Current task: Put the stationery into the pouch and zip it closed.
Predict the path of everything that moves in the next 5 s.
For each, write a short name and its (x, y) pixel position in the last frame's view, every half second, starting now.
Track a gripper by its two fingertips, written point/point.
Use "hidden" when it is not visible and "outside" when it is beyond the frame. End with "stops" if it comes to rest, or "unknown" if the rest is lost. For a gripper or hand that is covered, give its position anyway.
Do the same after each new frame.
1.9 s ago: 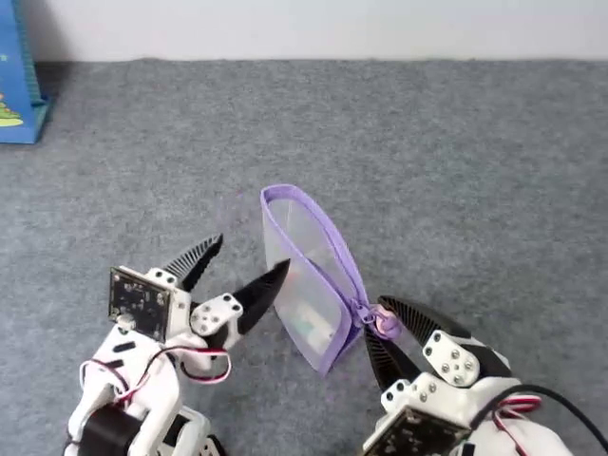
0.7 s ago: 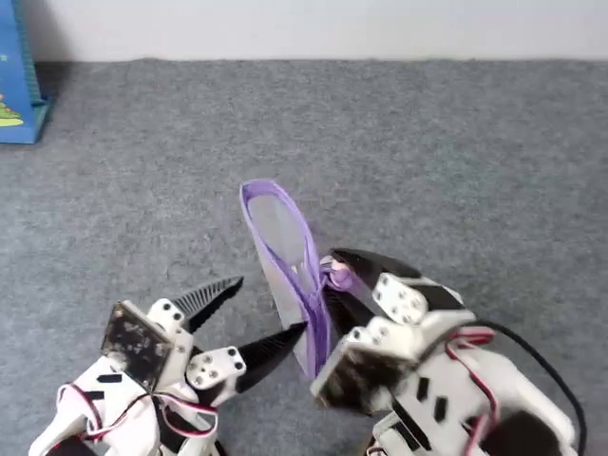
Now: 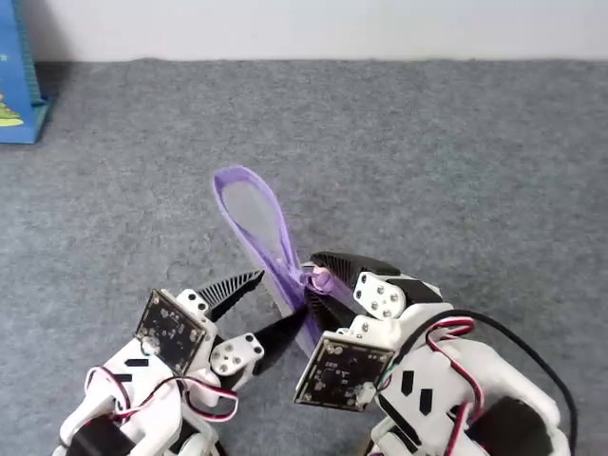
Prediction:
purple-edged mesh zip pouch: (275, 259) (285, 249) (298, 243) (304, 249) (282, 258) (284, 255) (285, 251) (292, 255) (291, 254) (285, 254) (330, 233)
left gripper: (264, 270)/(310, 305) (265, 270)/(295, 290) (264, 283)/(272, 291) (243, 276)/(252, 278) (221, 262)/(285, 306) (236, 268)/(286, 302) (251, 274)/(286, 299) (259, 276)/(272, 284) (261, 275)/(272, 283) (251, 276)/(261, 285) (242, 275)/(249, 277)
right gripper: (305, 283)/(311, 256) (311, 270)/(319, 243) (304, 283)/(311, 258) (320, 264)/(332, 240) (304, 273)/(311, 246) (304, 272)/(312, 245) (305, 270)/(313, 245) (306, 272)/(315, 248) (324, 252)/(334, 227) (368, 201)/(380, 180) (413, 180)/(427, 163)

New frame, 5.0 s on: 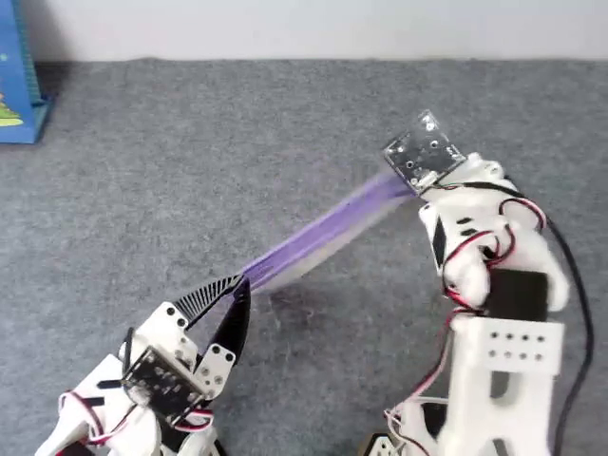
purple-edged mesh zip pouch: (330, 233) (350, 220) (359, 219) (366, 219) (363, 222) (360, 221) (356, 221) (362, 220) (354, 220) (349, 227) (344, 234)
left gripper: (242, 275)/(249, 277) (242, 274)/(247, 276) (216, 257)/(253, 271) (203, 250)/(256, 269) (242, 264)/(304, 304) (273, 253)/(334, 299) (315, 228)/(368, 266) (334, 212)/(350, 226) (313, 214)/(326, 221) (306, 226)/(319, 235) (299, 239)/(313, 248)
right gripper: (413, 180)/(427, 163) (417, 180)/(431, 162) (406, 148)/(422, 126) (391, 148)/(408, 127) (374, 181)/(389, 161) (375, 192)/(391, 173) (380, 198)/(396, 180) (383, 207)/(399, 190) (443, 162)/(462, 142) (447, 163)/(464, 147) (452, 165)/(466, 153)

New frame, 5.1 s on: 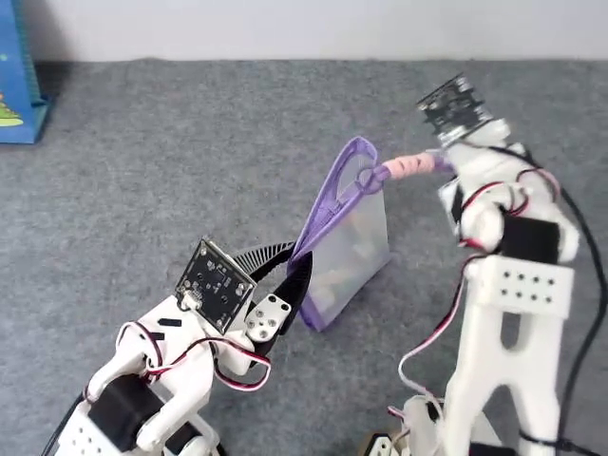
purple-edged mesh zip pouch: (343, 236) (344, 236) (341, 236) (336, 236) (339, 235) (338, 235) (336, 234) (335, 234) (335, 234) (340, 230) (362, 205)
right gripper: (453, 165)/(466, 154) (395, 211)/(438, 185) (387, 233)/(450, 183) (363, 249)/(428, 194) (377, 255)/(443, 211) (337, 259)/(399, 211) (324, 271)/(381, 222) (329, 266)/(375, 223) (360, 234)/(388, 208) (393, 202)/(406, 189) (430, 168)/(443, 158)

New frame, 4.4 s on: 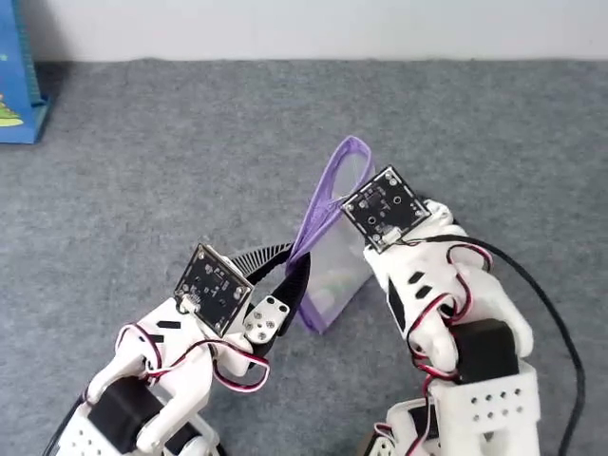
purple-edged mesh zip pouch: (335, 235) (358, 210) (380, 185) (391, 174) (391, 187) (407, 216) (426, 247) stops
left gripper: (295, 243)/(310, 252) (296, 244)/(307, 251) (297, 245)/(304, 250) (294, 244)/(298, 247) (287, 238)/(292, 241) (278, 230)/(297, 240) (250, 232)/(289, 248) (234, 258)/(240, 261) (221, 257)/(225, 259) (217, 267)/(221, 269) (215, 296)/(219, 297)
right gripper: (386, 209)/(399, 196) (423, 175)/(436, 164) (460, 141)/(472, 133) (477, 134)/(504, 121) (445, 191)/(496, 167) (411, 254)/(467, 231) (409, 275)/(464, 258) (402, 294)/(440, 285) (406, 294)/(428, 290) (410, 305)/(423, 302) (414, 322)/(423, 320)

